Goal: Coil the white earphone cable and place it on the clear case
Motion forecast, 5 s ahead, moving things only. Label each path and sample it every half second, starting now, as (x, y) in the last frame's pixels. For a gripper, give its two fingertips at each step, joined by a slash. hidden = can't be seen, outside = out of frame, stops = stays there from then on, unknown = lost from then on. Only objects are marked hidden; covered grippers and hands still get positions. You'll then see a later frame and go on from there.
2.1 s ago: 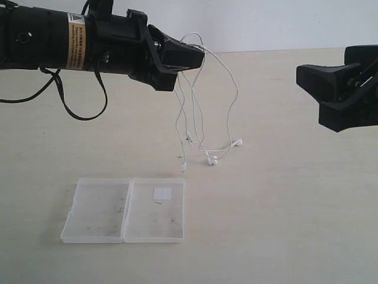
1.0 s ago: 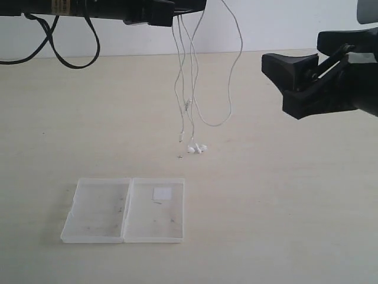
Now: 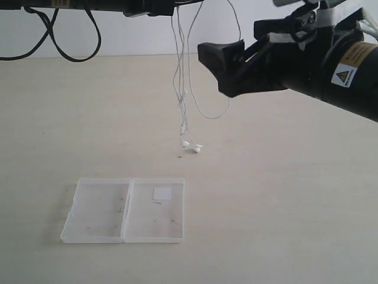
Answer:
white earphone cable: (198, 66) (198, 66) (197, 65) (199, 64) (201, 63) (201, 62) (201, 61) (201, 60) stops
robot's right gripper: (200, 54)/(252, 31) (203, 46)/(256, 32) (195, 74)/(245, 47) (193, 67)/(244, 46) (199, 78)/(249, 58) (198, 77)/(249, 54) (197, 71)/(248, 48) (196, 78)/(250, 55) (196, 67)/(252, 54) (196, 67)/(252, 50) (197, 74)/(252, 54)

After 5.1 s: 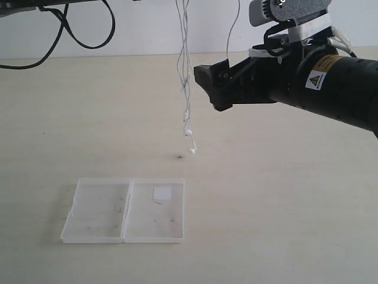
robot's right gripper: (197, 74)/(252, 54) (213, 75)/(267, 50) (242, 56)/(300, 43) (247, 45)/(307, 30) (249, 82)/(306, 69) (230, 58)/(284, 36) (195, 70)/(244, 38) (173, 64)/(223, 30) (179, 88)/(224, 51) (181, 99)/(228, 67) (197, 85)/(247, 56)

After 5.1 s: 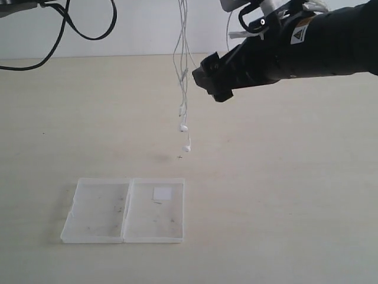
white earphone cable: (198, 54) (200, 51) (201, 51) (203, 49) (207, 46) (216, 45) (229, 56) (233, 60) (232, 63) (229, 67) (226, 82)
robot's left gripper: outside outside outside outside outside outside outside (203, 18)/(203, 18) (192, 29)/(192, 29) (186, 29)/(199, 32) (183, 34)/(207, 32)
robot's right gripper: (196, 80)/(247, 52) (183, 55)/(237, 33) (173, 53)/(227, 32) (171, 52)/(221, 33) (187, 39)/(205, 32) (200, 31)/(201, 31) (216, 53)/(217, 53) (218, 54)/(219, 53) (220, 66)/(221, 65) (220, 68)/(221, 67) (223, 72)/(224, 71)

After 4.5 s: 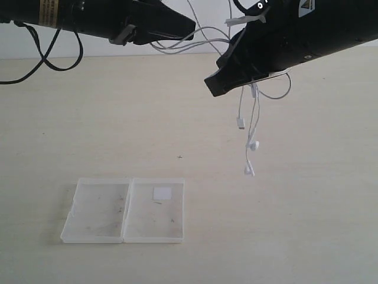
white earphone cable: (229, 67) (226, 82) (224, 96) (218, 104) (208, 103) (198, 102) (196, 99) (194, 97) (173, 102) (158, 112) (142, 136)
robot's left gripper: (186, 29)/(199, 32) (183, 34)/(207, 32) (184, 23)/(215, 18) outside outside outside outside outside outside outside outside
robot's right gripper: (220, 68)/(221, 67) (223, 72)/(224, 71) (225, 90)/(226, 89) (238, 114)/(239, 113) (221, 95)/(222, 94) (201, 91)/(202, 90) (197, 86)/(198, 85) (200, 74)/(201, 74) (186, 84)/(187, 83) (167, 91)/(167, 90) (150, 118)/(150, 117)

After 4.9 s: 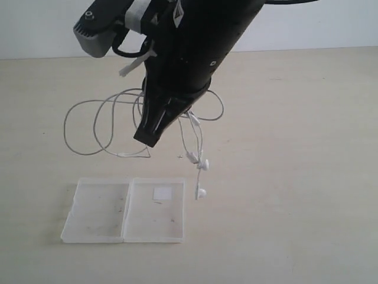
white earphone cable: (146, 131) (126, 156) (120, 181) (130, 200) (134, 210) (136, 220) (136, 224) (135, 231) (134, 234) (133, 237) (132, 238)
robot's right gripper: (153, 115)/(154, 114) (145, 138)/(145, 137) (125, 171)/(125, 170) (147, 198)/(148, 197) (150, 219)/(158, 189) (130, 212)/(141, 175) (132, 214)/(145, 176) (123, 198)/(140, 163) (134, 99)/(134, 99) (200, 137)/(200, 136) (203, 140)/(203, 140)

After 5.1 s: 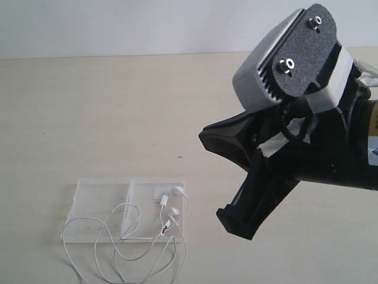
robot's right gripper: (203, 140)/(203, 139) (233, 92)/(233, 91) (336, 1)/(337, 0) outside outside outside outside stops

